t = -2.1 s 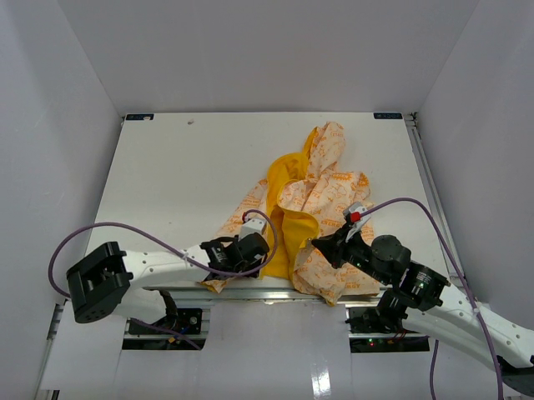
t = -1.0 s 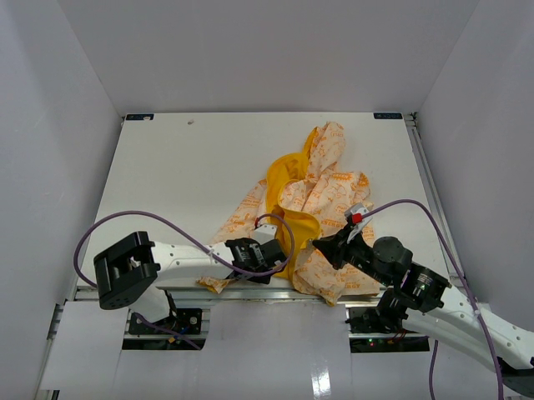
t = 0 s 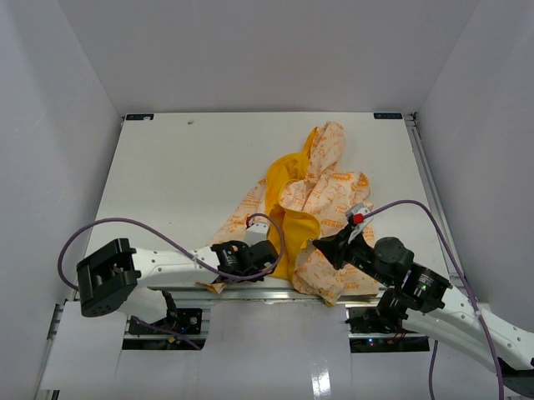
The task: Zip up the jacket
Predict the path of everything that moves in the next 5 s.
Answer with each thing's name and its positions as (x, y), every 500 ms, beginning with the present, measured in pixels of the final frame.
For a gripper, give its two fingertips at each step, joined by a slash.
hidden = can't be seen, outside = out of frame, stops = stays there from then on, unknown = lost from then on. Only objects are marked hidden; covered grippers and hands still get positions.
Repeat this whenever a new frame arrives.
robot's left gripper: (256, 270)/(256, 270) (268, 256)/(268, 256) (264, 253)/(264, 253) (264, 259)/(264, 259) (261, 241)/(261, 241) (259, 236)/(259, 236) (259, 238)/(259, 238) (260, 243)/(260, 243) (260, 246)/(260, 246) stops
robot's right gripper: (313, 241)/(313, 241) (304, 247)/(304, 247) (295, 250)/(295, 250) (295, 248)/(295, 248) (284, 252)/(284, 252) (275, 252)/(275, 252) stops

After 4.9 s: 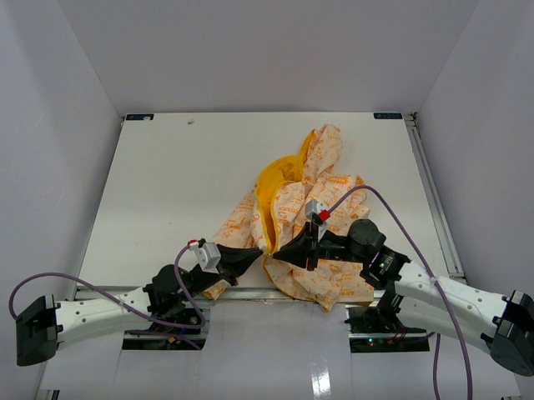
robot's right gripper: (273, 254)/(273, 254) (274, 255)/(274, 255) (274, 256)/(274, 256) (274, 256)/(274, 256) (274, 254)/(274, 254) (275, 250)/(275, 250) (275, 249)/(275, 249) (276, 246)/(276, 246) stops

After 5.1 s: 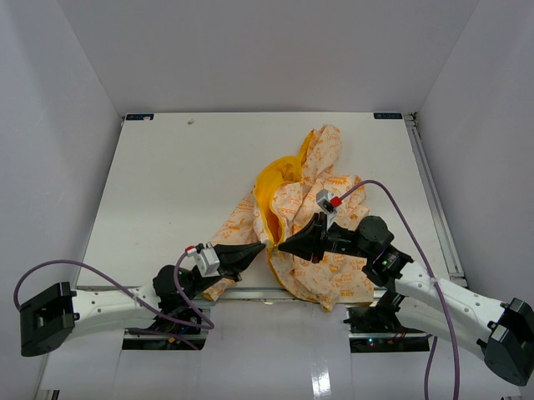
robot's left gripper: (265, 244)/(265, 244) (264, 243)/(264, 243) (265, 243)/(265, 243) (265, 243)/(265, 243) (265, 244)/(265, 244) (267, 247)/(267, 247) (268, 251)/(268, 251) (269, 257)/(269, 257) (270, 262)/(270, 262) (274, 266)/(274, 266) (278, 267)/(278, 267)

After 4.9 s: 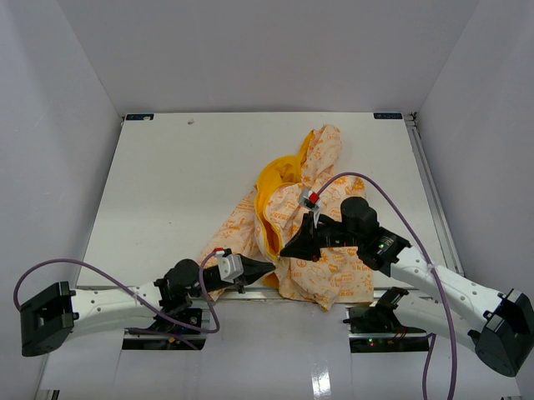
robot's left gripper: (276, 267)/(276, 267) (270, 259)/(273, 267) (264, 250)/(271, 267) (254, 241)/(266, 255) (259, 241)/(269, 250) (266, 244)/(275, 252) (270, 248)/(270, 248) (275, 253)/(275, 253) (278, 254)/(278, 254) (275, 251)/(275, 251) (267, 249)/(267, 249)
robot's right gripper: (280, 251)/(280, 251) (279, 247)/(279, 247) (278, 244)/(278, 244) (279, 244)/(279, 244) (279, 244)/(279, 244) (279, 244)/(279, 244) (278, 243)/(278, 243) (278, 242)/(278, 242) (277, 242)/(277, 242) (279, 242)/(279, 242) (279, 240)/(283, 233)

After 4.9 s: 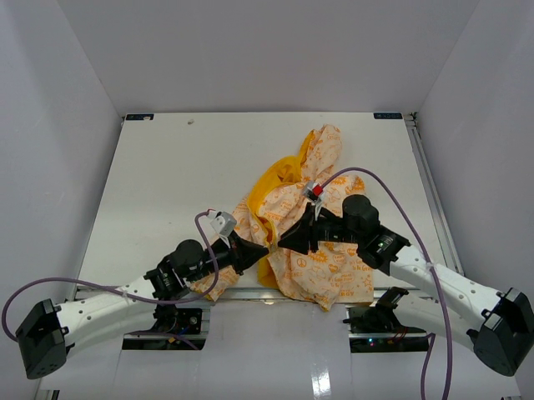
robot's left gripper: (268, 249)/(268, 249) (266, 255)/(266, 255) (266, 258)/(266, 258) (266, 261)/(266, 261) stops
robot's right gripper: (278, 242)/(280, 237) (285, 229)/(292, 219) (277, 257)/(283, 237) (271, 275)/(273, 255) (269, 275)/(270, 261) (267, 274)/(268, 262) (268, 272)/(269, 261) (268, 269)/(269, 260) (269, 264)/(269, 262) (271, 261)/(271, 259) (274, 257)/(275, 254)

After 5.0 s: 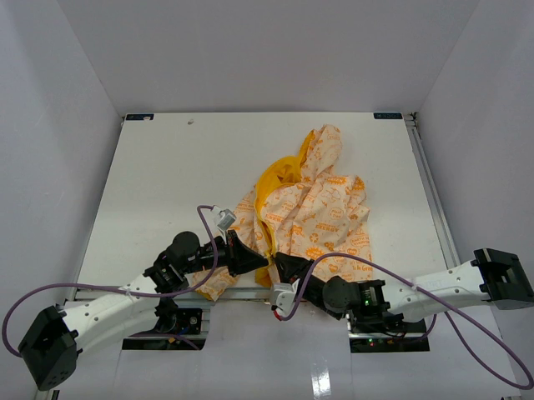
robot's left gripper: (268, 261)/(268, 261) (268, 262)/(268, 262) (268, 262)/(268, 262) (268, 262)/(268, 262) (268, 261)/(268, 261) (268, 262)/(268, 262) (268, 262)/(268, 262) (268, 263)/(268, 263) (266, 264)/(266, 264) (263, 257)/(263, 257) (256, 255)/(262, 262)
robot's right gripper: (274, 257)/(275, 254) (273, 268)/(276, 256) (272, 269)/(274, 258) (270, 265)/(272, 258) (271, 262)/(272, 259) (272, 258)/(273, 256) (272, 259)/(273, 256) (271, 259)/(271, 259) (267, 254)/(267, 254) (261, 243)/(261, 243) (254, 241)/(254, 241)

